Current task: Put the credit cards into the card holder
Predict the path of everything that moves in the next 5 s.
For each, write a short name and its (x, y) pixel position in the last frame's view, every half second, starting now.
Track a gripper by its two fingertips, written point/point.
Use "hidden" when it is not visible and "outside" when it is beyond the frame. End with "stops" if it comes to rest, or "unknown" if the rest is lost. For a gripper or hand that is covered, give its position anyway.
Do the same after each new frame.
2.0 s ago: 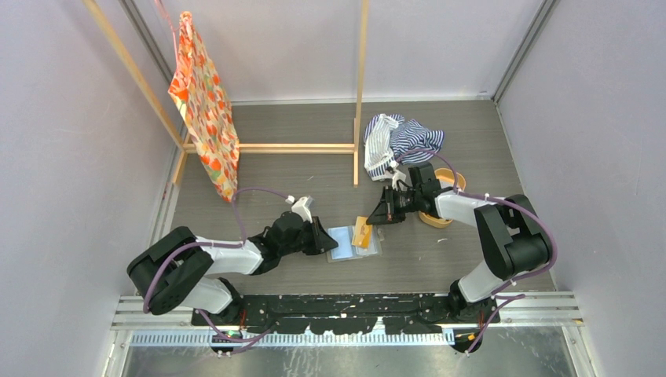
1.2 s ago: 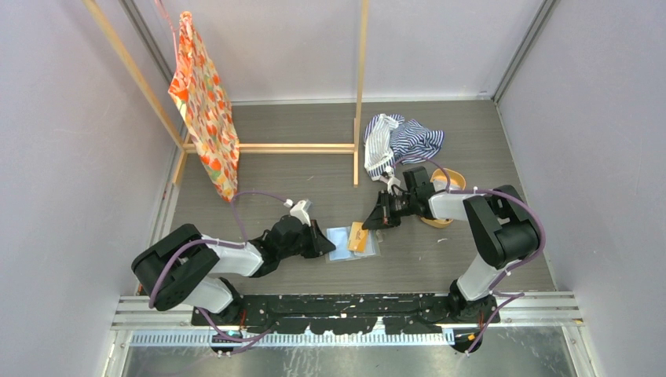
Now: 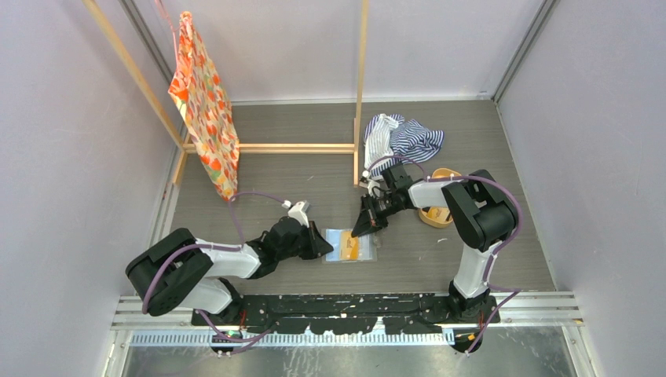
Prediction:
robot's left gripper: (330, 246)/(331, 246) (330, 246)/(331, 246) (328, 247)/(330, 246) (324, 243)/(329, 243) (318, 246)/(330, 246) (316, 236)/(329, 236) (325, 239)/(330, 238) (331, 239)/(334, 238) (323, 238)/(329, 237) (315, 226)/(332, 227) (329, 236)/(341, 235)
robot's right gripper: (353, 236)/(353, 236) (349, 237)/(349, 237) (343, 235)/(349, 236) (347, 235)/(358, 232) (359, 233)/(363, 229) (362, 255)/(362, 255) (360, 244)/(360, 244) (356, 237)/(356, 237) (359, 232)/(359, 231) (354, 230)/(354, 230) (359, 235)/(359, 235)

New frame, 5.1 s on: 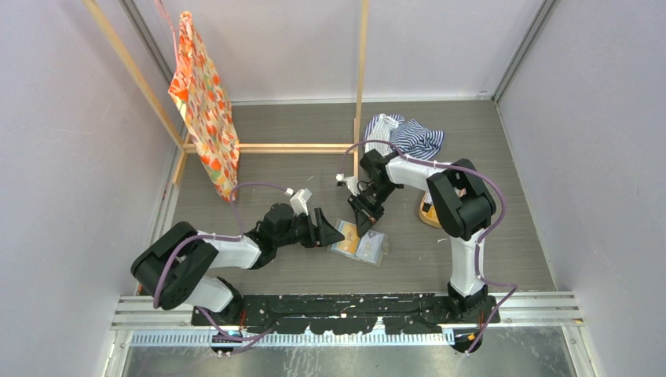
orange credit card: (350, 238) (351, 238) (351, 238) (351, 238) (353, 238) hidden hidden (369, 245) stops
robot's left gripper: (332, 237)/(343, 236) (336, 238)/(346, 237) (336, 232)/(345, 232) (340, 239)/(347, 238) (351, 242)/(353, 241) (362, 243)/(366, 243) (368, 246)/(373, 246) (364, 238)/(372, 240) (325, 210)/(348, 223) (314, 183)/(340, 203) (305, 193)/(330, 213)
robot's right gripper: (360, 235)/(360, 235) (361, 236)/(361, 236) (361, 236)/(361, 236) (361, 236)/(361, 236) (363, 232)/(365, 230) (368, 229)/(370, 228) (382, 221)/(383, 220) (401, 199)/(405, 196) (423, 190)/(442, 187) (429, 187)/(449, 196) (421, 184)/(441, 201)

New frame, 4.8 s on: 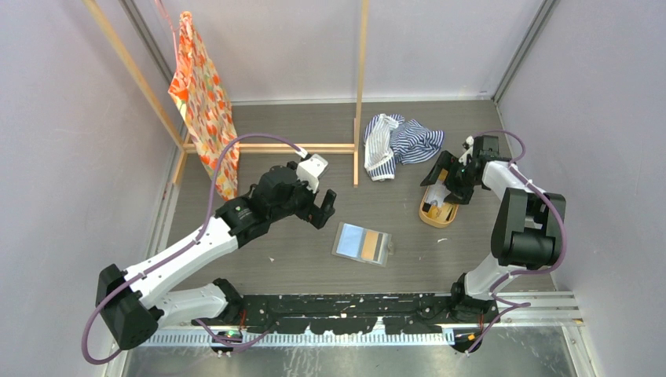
white credit card: (438, 193) (437, 192) (436, 192) (433, 190) (428, 188) (427, 188) (423, 184) (423, 180) (423, 180) (423, 180) (428, 173)
yellow oval tray: (442, 198) (442, 197) (441, 197) (438, 196) (433, 194) (430, 193) (424, 190) stops
robot's left gripper: (309, 190)/(334, 210) (305, 193)/(330, 213) (306, 194)/(331, 214) (307, 194)/(331, 214) (307, 194)/(331, 215) (307, 194)/(331, 215) (307, 194)/(331, 215) (307, 194)/(331, 215) (307, 194)/(331, 215) (307, 194)/(331, 215) (324, 205)/(345, 222)
robot's right gripper: (423, 185)/(444, 199) (423, 183)/(442, 201) (425, 184)/(445, 201) (421, 180)/(438, 196) (421, 179)/(434, 191) (426, 183)/(431, 188) (426, 185)/(427, 186) (423, 178)/(424, 180) (422, 176)/(424, 180) (424, 181)/(424, 181) (433, 173)/(433, 173)

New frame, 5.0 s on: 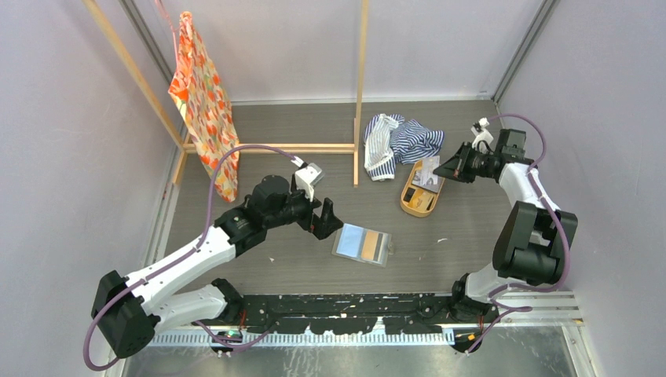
white credit card: (428, 173) (400, 192) (396, 195) (396, 197) (358, 218) (352, 232) (354, 235) (357, 232) (356, 237) (359, 244) (361, 246)
robot's left gripper: (322, 205)/(343, 223) (349, 207)/(363, 207) (377, 191)/(384, 190) (387, 186)/(387, 186) (358, 202)/(358, 202) (350, 216)/(350, 216) (353, 222)/(353, 222) (355, 219)/(356, 219) (355, 221)/(355, 221) (355, 229)/(356, 229) (359, 232)/(359, 232)
robot's right gripper: (434, 173)/(434, 173) (408, 189)/(408, 189) (404, 193)/(404, 193) (402, 194)/(402, 194) (407, 208)/(407, 193) (391, 224)/(397, 207) (382, 247)/(383, 243) (384, 249)/(384, 246) stops

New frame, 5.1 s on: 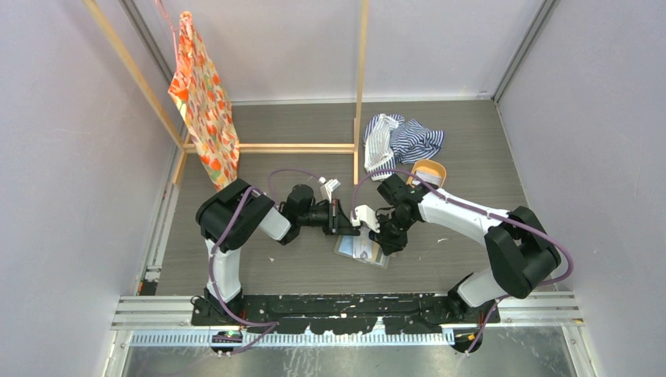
orange credit card: (371, 249) (372, 249) (373, 250) (374, 252) (377, 255) (380, 257) (383, 258) hidden hidden hidden hidden
clear and blue card holder: (363, 247) (363, 247) (365, 248) (366, 249) (370, 252) (373, 254) (375, 254) (376, 255) (378, 255) (379, 255) (374, 250)
white credit card: (362, 246) (363, 246) (366, 247) (367, 248) (371, 251) (375, 253) (377, 253) hidden hidden hidden hidden
robot's left gripper: (359, 233)/(360, 233) (362, 234)/(362, 234) (365, 232)/(365, 232) (366, 234)/(366, 234) (368, 238)/(369, 238) (375, 240)/(375, 240) (376, 240)/(377, 239) (376, 240)/(377, 239) (380, 243)/(381, 242) (383, 243)/(387, 242) (377, 237)/(385, 236)
robot's right gripper: (385, 254)/(385, 250) (385, 254)/(384, 250) (385, 254)/(385, 250) (386, 253)/(386, 250) (386, 253)/(386, 250) (387, 254)/(386, 250) (399, 256)/(398, 254) (403, 269)/(403, 269) stops

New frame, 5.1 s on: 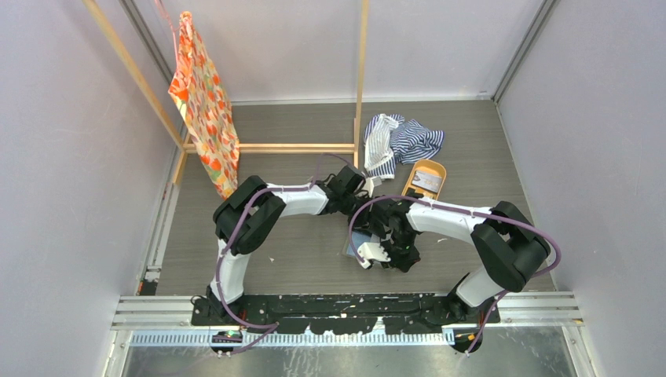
clear and blue card holder: (373, 249) (367, 243) (362, 238) stops
robot's left gripper: (375, 236)/(385, 236) (369, 232)/(381, 233) (363, 224)/(378, 226) (354, 215)/(374, 220) (335, 206)/(352, 205) (356, 222)/(358, 222) (356, 228)/(359, 227) (363, 232)/(367, 232) stops
robot's right gripper: (404, 269)/(404, 269) (404, 269)/(404, 269) (399, 266)/(399, 266) (395, 261)/(395, 261) (393, 258)/(393, 258) (390, 251)/(390, 251) stops

